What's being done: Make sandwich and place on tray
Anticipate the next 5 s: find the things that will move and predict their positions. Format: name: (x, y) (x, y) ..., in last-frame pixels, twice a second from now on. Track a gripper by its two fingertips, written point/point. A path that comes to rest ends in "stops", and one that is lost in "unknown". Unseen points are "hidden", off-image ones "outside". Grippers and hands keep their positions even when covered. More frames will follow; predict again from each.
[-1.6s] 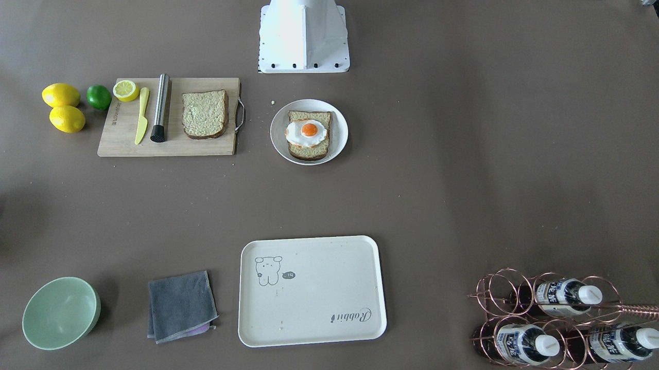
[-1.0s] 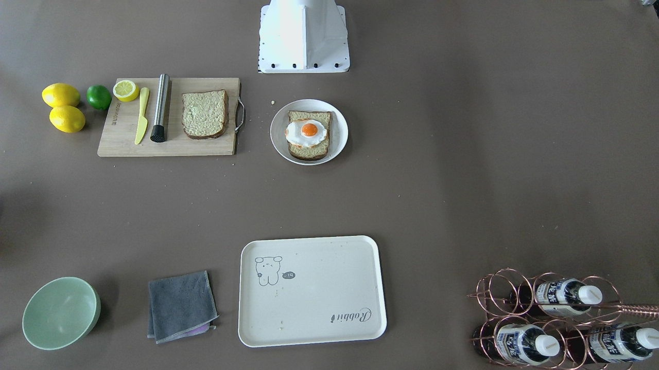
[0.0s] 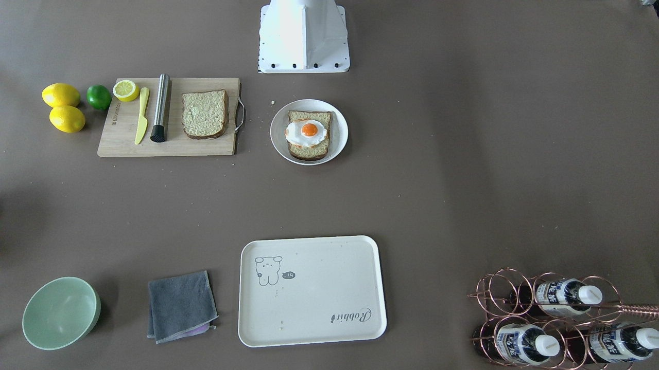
robot's left gripper: outside outside/(657, 80) outside/(647, 84) outside/(645, 89) stops
robot's right gripper: outside outside (39, 106)/(2, 119) (139, 110)/(105, 119) (182, 100)/(149, 111) (196, 101)/(164, 110) (197, 109)/(171, 115) (188, 115)/(182, 116) stops

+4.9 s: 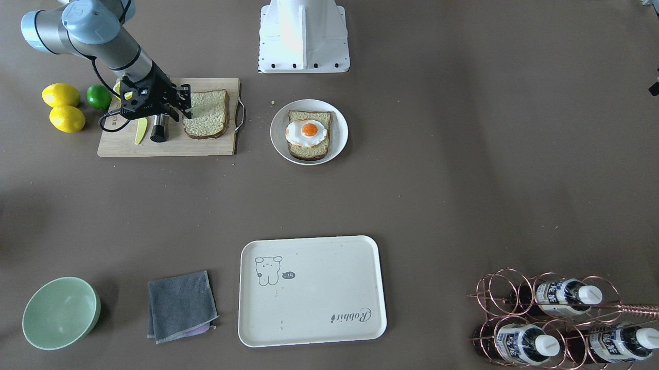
plain bread slice: (205, 114) (204, 115) (204, 116) (223, 115) (257, 112) (297, 109) (303, 115) (309, 120) (313, 125) stops
robot's right gripper: (189, 117)/(178, 119) (186, 118)/(186, 118) (184, 116)/(183, 116) (200, 114)/(199, 114) (243, 108)/(242, 109) (281, 106)/(280, 106) (290, 114)/(290, 114) (293, 122)/(292, 122) (295, 124)/(295, 125) (296, 125)/(295, 126) (301, 124)/(287, 128)

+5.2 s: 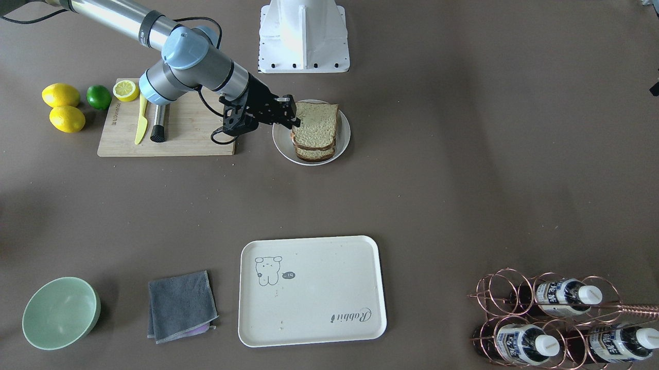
robot's left gripper: outside/(640, 98) (593, 124)/(563, 120) (500, 124)/(471, 124) (436, 121)/(407, 118) (398, 125)/(373, 121) (387, 128)/(366, 125) (382, 127)/(360, 125) (367, 125)/(345, 124) (360, 133)/(340, 133) (356, 134)/(339, 134) (349, 132)/(340, 132)
robot's right gripper: (300, 124)/(278, 130) (262, 133)/(236, 138) (197, 143)/(171, 149) (112, 141)/(86, 148) (53, 128)/(25, 136) (17, 119)/outside outside outside outside stops

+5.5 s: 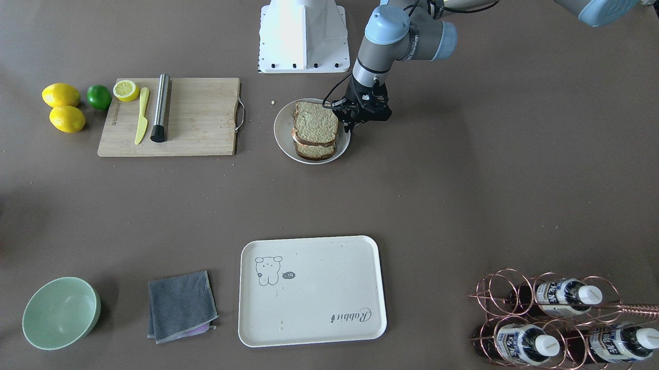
plain bread slice: (316, 123) (313, 135) (311, 146) (308, 159) (310, 204) (311, 244) (311, 275) (311, 282) stops
round white plate: (312, 131) (310, 142) (308, 154) (306, 167) (307, 211) (308, 251) (310, 282) (309, 288) stops
egg-topped bread slice: (315, 136) (313, 148) (312, 159) (310, 173) (312, 218) (313, 259) (314, 289) (314, 295) stops
fried egg: hidden hidden hidden hidden hidden (309, 255) (310, 286) (309, 292) stops
robot's left gripper: (346, 133)/(343, 133) (343, 131)/(341, 131) (345, 136)/(344, 136) (345, 162)/(343, 163) (353, 222)/(351, 222) (357, 264)/(355, 264) (355, 277)/(353, 277) (350, 277)/(349, 277) (362, 278)/(355, 279) (409, 246)/(387, 248) (531, 182)/(502, 178)

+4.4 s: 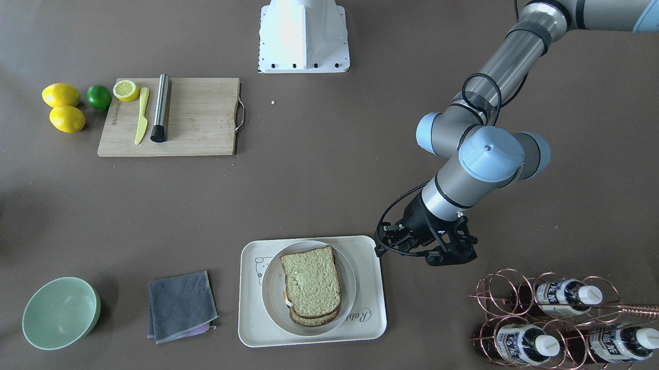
robot's left gripper: (399, 253)/(378, 255) (508, 191)/(481, 189) outside/(631, 140) outside outside/(657, 93) outside/(655, 91) outside outside stops

